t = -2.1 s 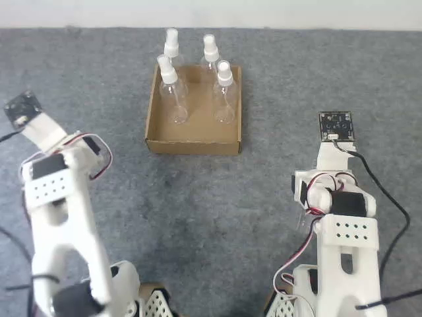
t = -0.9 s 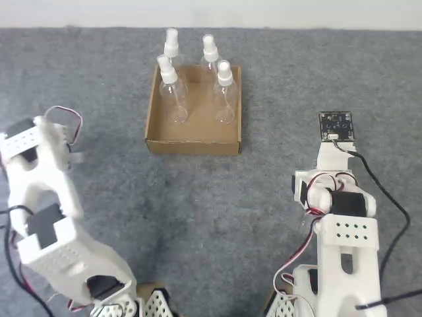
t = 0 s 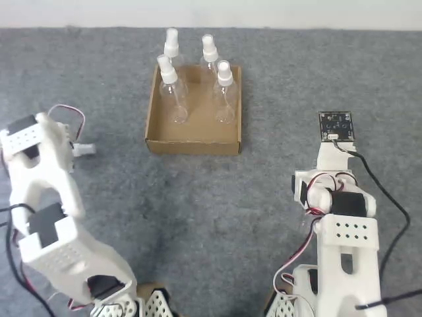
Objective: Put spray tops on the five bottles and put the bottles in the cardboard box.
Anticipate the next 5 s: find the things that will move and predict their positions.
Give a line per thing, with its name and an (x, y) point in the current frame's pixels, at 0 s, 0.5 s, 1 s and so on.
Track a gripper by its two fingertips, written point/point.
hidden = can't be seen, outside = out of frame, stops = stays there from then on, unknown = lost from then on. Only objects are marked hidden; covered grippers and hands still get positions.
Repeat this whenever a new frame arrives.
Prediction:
white spray top with dip tube: (79, 150) (78, 147) (78, 147) (78, 147) (78, 147) (78, 146) (76, 144) (74, 142) (71, 147) (69, 153) hidden
clear plastic bottle: (311, 206) (311, 206) (311, 206) (311, 206) (311, 206) (311, 206) (311, 206) (311, 206) (311, 207) (308, 206) (298, 191)
left gripper: (58, 162)/(64, 145) (59, 160)/(64, 141) (59, 148)/(69, 141) (58, 136)/(74, 141) (68, 135)/(79, 151) (75, 136)/(80, 152) (79, 136)/(83, 149) (77, 135)/(84, 146) (73, 138)/(82, 150) (68, 141)/(80, 152) (63, 138)/(77, 145)
right gripper: (296, 197)/(326, 198) (296, 197)/(326, 198) (296, 197)/(325, 199) (295, 198)/(325, 199) (295, 198)/(325, 199) (295, 197)/(325, 199) (295, 197)/(324, 198) (295, 197)/(324, 198) (294, 198)/(324, 199) (292, 197)/(322, 197) (280, 182)/(314, 181)

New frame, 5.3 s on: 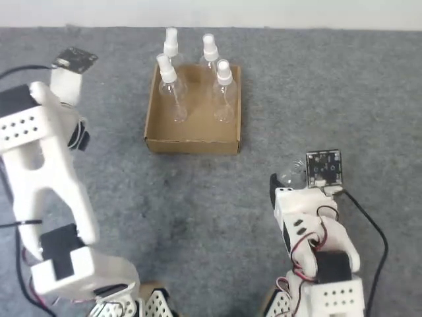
white spray top with dip tube: hidden hidden (71, 122) (84, 114) (121, 106) (161, 105) (182, 111) (194, 115) (206, 119) (214, 131) (220, 149)
clear plastic bottle: (292, 182) (291, 180) (291, 178) (291, 178) (270, 183) (253, 187) (247, 190) (244, 193) (240, 195) stops
left gripper: (61, 135)/(76, 141) (61, 125)/(76, 124) (61, 111)/(77, 107) (74, 96)/(92, 91) (108, 91)/(128, 86) (148, 91)/(169, 87) (170, 95)/(193, 93) (182, 99)/(204, 98) (195, 104)/(216, 103) (205, 113)/(228, 115) (214, 125)/(240, 131)
right gripper: (274, 174)/(309, 171) (273, 170)/(307, 168) (273, 168)/(307, 166) (273, 168)/(307, 166) (252, 176)/(284, 169) (236, 183)/(265, 170) (232, 188)/(257, 171) (228, 192)/(252, 174) (225, 196)/(247, 176) stops

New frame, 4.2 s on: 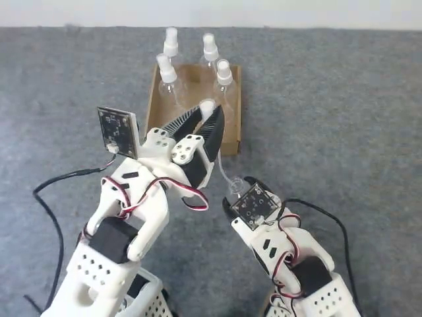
white spray top with dip tube: (210, 120) (216, 138) (223, 157) (229, 175) (229, 176) (231, 176) (238, 178) (242, 179) stops
left gripper: (200, 106)/(221, 105) (209, 118)/(233, 121) (218, 130)/(244, 138) (227, 142)/(256, 154) (217, 137)/(240, 146) (205, 138)/(218, 142) (214, 158)/(227, 162) (211, 155)/(224, 159) (220, 140)/(233, 144) (229, 142)/(241, 147) (228, 154)/(238, 161)

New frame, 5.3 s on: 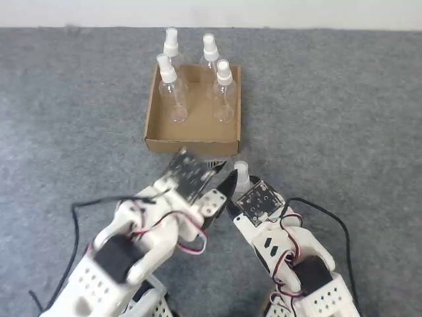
white spray top with dip tube: (241, 178) (244, 176) (253, 170) (265, 159) (277, 144) (270, 136) (248, 106) (227, 91) (206, 80) (202, 86) (199, 89)
clear plastic bottle: (241, 196) (243, 195) (250, 189) (257, 175) (261, 151) (247, 133) (233, 115) (217, 108) (201, 104) (199, 110) (198, 113)
left gripper: (227, 161)/(237, 169) (186, 151)/(199, 156) (163, 140)/(176, 143) (153, 135)/(166, 137) (147, 133)/(160, 134) (148, 131)/(161, 132) (144, 130)/(158, 130) (132, 127)/(145, 126) (117, 123)/(131, 122) stops
right gripper: (227, 195)/(249, 176) (229, 194)/(253, 175) (236, 187)/(262, 171) (242, 171)/(274, 158) (244, 146)/(285, 137) (231, 133)/(266, 115) (213, 108)/(252, 94) (200, 100)/(234, 86) (187, 96)/(215, 81) (185, 100)/(212, 86) (184, 106)/(210, 91)

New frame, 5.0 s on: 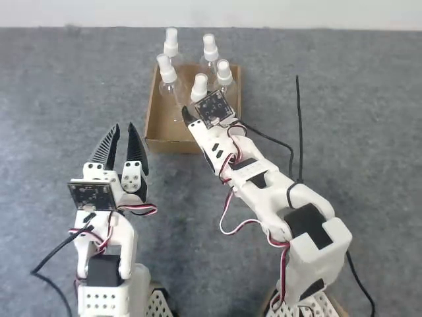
white spray top with dip tube: (199, 89) (199, 90) (200, 89) (202, 87) (204, 85) (202, 87) (197, 87) (192, 89) (194, 94) (196, 100) (194, 100)
clear plastic bottle: (198, 113) (197, 114) (197, 113) (198, 111) (199, 110) (200, 112) (198, 112) (194, 114) (195, 118) (196, 122) (195, 122)
right gripper: (184, 106)/(210, 91) (183, 108)/(211, 92) (183, 108)/(211, 91) (185, 106)/(215, 90) (184, 110)/(218, 93) (188, 118)/(222, 100) (191, 122)/(222, 107) (197, 125)/(221, 114) (208, 130)/(223, 123) (218, 135)/(226, 131) (242, 129)/(249, 127)

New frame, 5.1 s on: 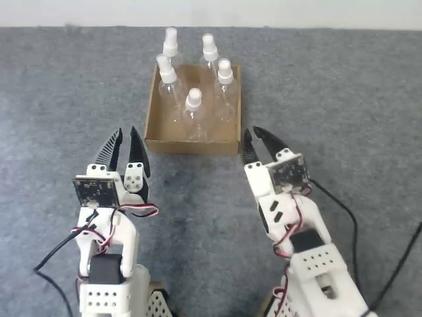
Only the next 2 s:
left gripper: (121, 127)/(133, 125) (123, 131)/(135, 129) (131, 151)/(142, 151) (133, 187)/(145, 185) (134, 201)/(146, 199)
right gripper: (247, 128)/(254, 126) (272, 122)/(280, 120) (303, 137)/(311, 138) (291, 197)/(299, 197) (290, 215)/(298, 216)

